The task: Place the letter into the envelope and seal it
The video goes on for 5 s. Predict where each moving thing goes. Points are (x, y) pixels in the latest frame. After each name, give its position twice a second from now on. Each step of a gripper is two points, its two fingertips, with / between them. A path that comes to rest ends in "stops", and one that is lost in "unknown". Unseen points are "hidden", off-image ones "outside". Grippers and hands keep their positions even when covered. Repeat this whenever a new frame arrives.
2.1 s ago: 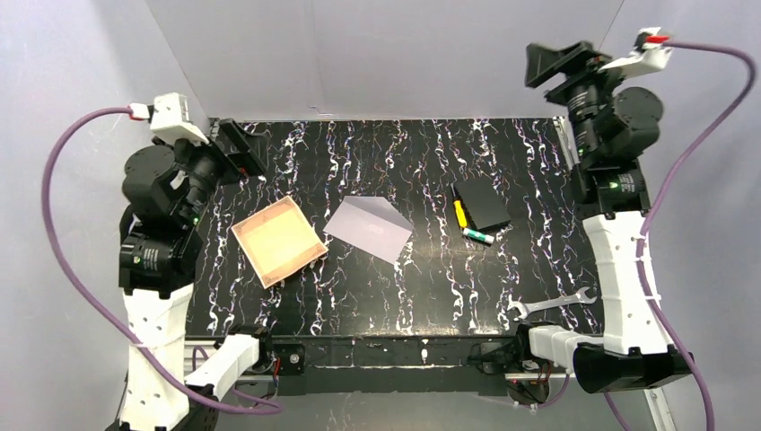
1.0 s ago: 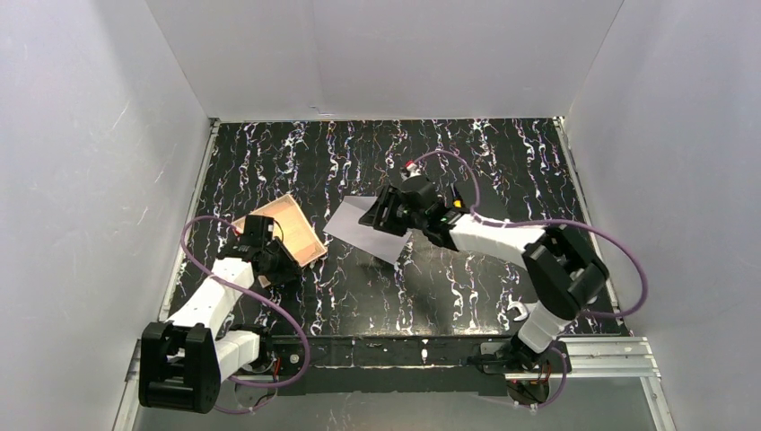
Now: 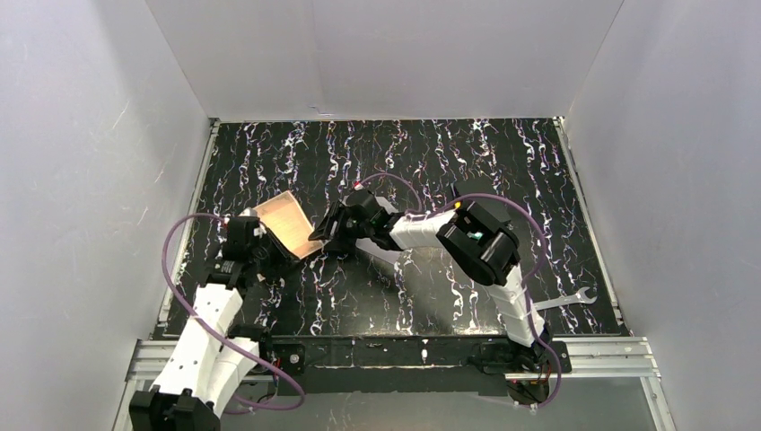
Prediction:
tan and cream paper letter: (277, 235) (276, 235) (293, 220) (328, 190) (347, 216) (360, 236) (361, 241) (358, 243) (354, 242) (353, 231) (353, 219)
robot's left gripper: (295, 261)/(297, 258) (282, 253)/(287, 249) (275, 204)/(294, 192) (294, 132)/(317, 126) (322, 141)/(338, 155) (338, 182)/(343, 201) (343, 205)/(348, 221) (342, 211)/(343, 219) (342, 216)/(342, 216) (343, 214)/(343, 214) (348, 193)/(348, 193)
robot's right gripper: (310, 238)/(324, 247) (315, 243)/(316, 243) (322, 182)/(322, 182) (345, 167)/(345, 167) (369, 200)/(369, 200) (382, 219)/(382, 219) (386, 224)/(386, 224) (387, 227)/(387, 227) (387, 229)/(387, 229) (390, 203)/(400, 194) (397, 165)/(409, 165)

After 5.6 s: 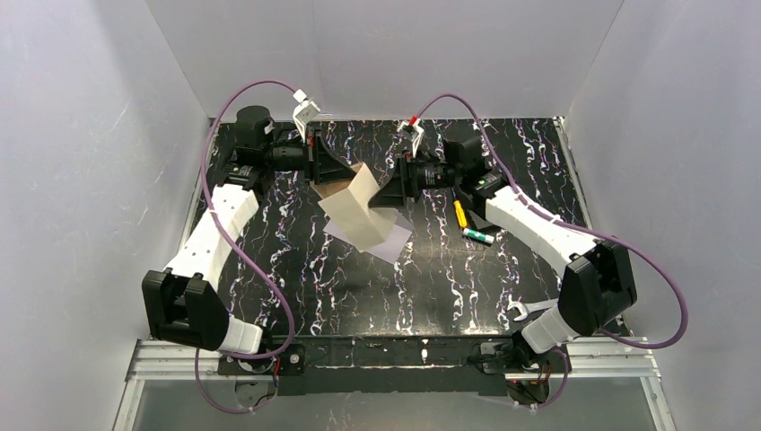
tan and cream paper letter: (353, 205) (353, 208) (348, 206) (345, 199) (353, 163) (356, 129) (355, 102) stops
robot's left gripper: (358, 174)/(358, 175) (356, 175)/(356, 176) (353, 170)/(353, 170) (343, 147)/(344, 160) (269, 131)/(303, 133) (301, 133)/(324, 133) (333, 135)/(339, 121) (335, 122)/(335, 121) (338, 124)/(338, 124) (340, 124)/(342, 121) (339, 118)/(339, 117)
robot's right gripper: (368, 202)/(375, 196) (367, 190)/(369, 185) (368, 196)/(366, 192) (363, 192)/(363, 192) (389, 148)/(389, 148) (380, 110)/(380, 110) (364, 99)/(364, 99) (365, 92)/(365, 92) (381, 83)/(381, 84) (401, 71)/(401, 71) (398, 76)/(398, 76)

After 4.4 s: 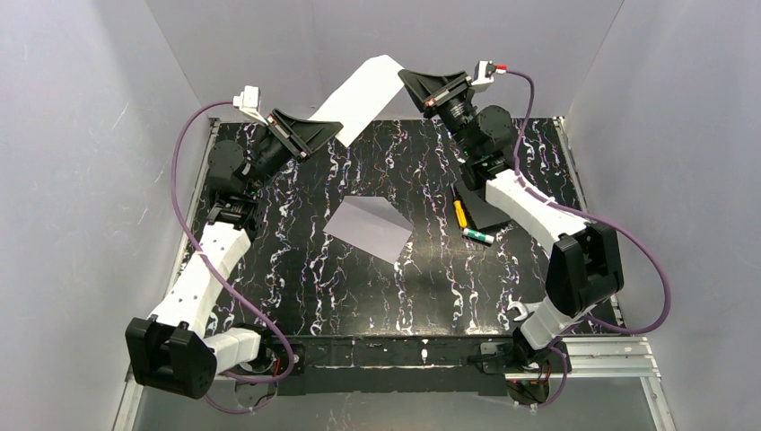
tan and cream paper letter: (357, 101) (357, 103) (361, 113) (382, 151) (378, 170) (375, 193) (370, 201) (369, 191) (370, 164) (354, 128) (346, 124)
robot's left gripper: (340, 124)/(341, 122) (339, 119)/(339, 118) (344, 130)/(344, 130) (354, 161)/(354, 161) (350, 179)/(350, 180) (349, 187)/(349, 187) (342, 190)/(342, 190) (334, 178)/(341, 192) (308, 141)/(335, 149) (336, 105)/(344, 105) (343, 97)/(343, 97)
robot's right gripper: (401, 71)/(401, 71) (399, 75)/(399, 75) (419, 89)/(427, 100) (389, 123)/(398, 104) (367, 176)/(370, 149) (367, 199)/(369, 182) (365, 199)/(366, 191) (361, 195)/(361, 195) (367, 156)/(367, 156) (355, 117)/(355, 117) (345, 123)/(345, 123)

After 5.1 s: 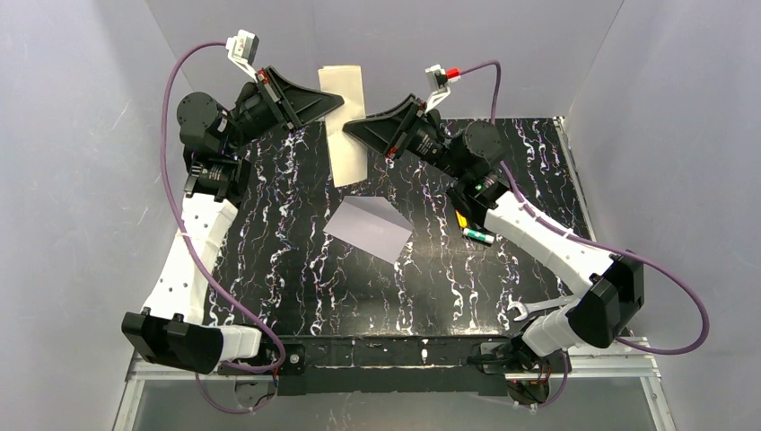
robot's left gripper: (343, 96)/(343, 96) (340, 87)/(340, 87) (341, 91)/(342, 88) (343, 94)/(343, 94) (345, 102)/(345, 102) (343, 106)/(343, 106) (339, 103)/(342, 99) (309, 140)/(327, 124) (311, 144)/(329, 124) (328, 150)/(332, 146) (329, 152)/(329, 151)
robot's right gripper: (344, 124)/(346, 122) (340, 147)/(340, 147) (341, 146)/(341, 146) (343, 143)/(343, 143) (342, 143)/(342, 143) (347, 143)/(352, 140) (346, 141)/(346, 141) (365, 135)/(365, 135) (362, 170)/(362, 170) (361, 175)/(361, 175) (357, 184)/(363, 172)

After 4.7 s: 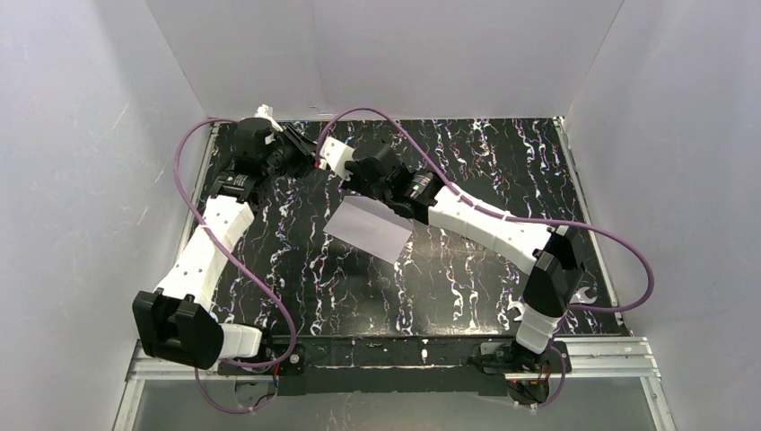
tan and cream paper letter: hidden hidden hidden (364, 157) (364, 151) (371, 151) (404, 170) (414, 192) (410, 222) (399, 222) (387, 210)
robot's left gripper: (329, 154)/(331, 151) (332, 149)/(333, 148) (349, 141)/(349, 141) (349, 141)/(349, 141) (349, 134)/(349, 134) (336, 117)/(346, 127) (278, 197)/(308, 181) (316, 246)/(336, 231) (322, 243)/(340, 229) (332, 222)/(350, 209) (324, 225)/(343, 212)
robot's right gripper: (362, 174)/(362, 174) (351, 194)/(365, 167) (386, 122)/(408, 103) (372, 145)/(376, 133) (370, 149)/(370, 143) (370, 140)/(370, 140) (400, 160)/(400, 160) (417, 183)/(417, 183) (405, 218)/(405, 218) (405, 215)/(405, 215) (389, 206)/(389, 206)

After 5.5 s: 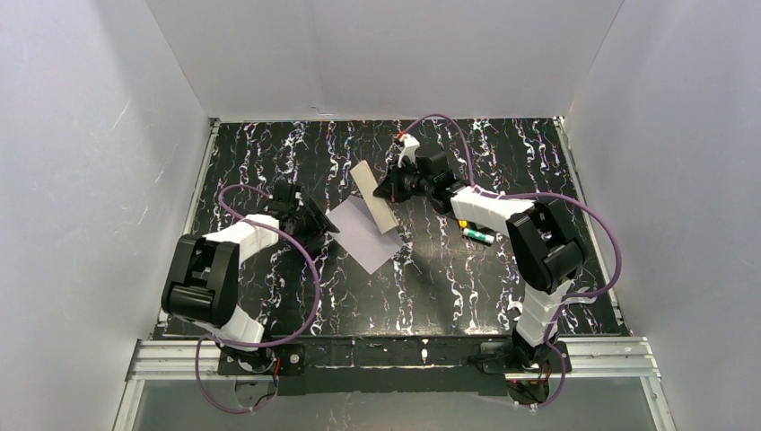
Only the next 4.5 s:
tan and cream paper letter: (375, 196) (388, 191) (401, 186) (398, 194) (393, 200) (387, 205) (389, 207) (387, 210) stops
robot's left gripper: (324, 244)/(337, 231) (338, 220)/(348, 209) (340, 213)/(353, 202) (346, 230)/(354, 221) (345, 236)/(354, 227) (346, 235)/(350, 231) (345, 233)/(347, 231) (348, 234)/(350, 232) (351, 237)/(353, 235) (345, 208)/(347, 206)
robot's right gripper: (375, 192)/(375, 192) (378, 185)/(378, 185) (402, 182)/(402, 182) (402, 196)/(402, 196) (398, 194)/(398, 194) (392, 201)/(392, 201) (396, 202)/(396, 202) (387, 205)/(387, 205) (389, 211)/(389, 211) (388, 212)/(388, 212)

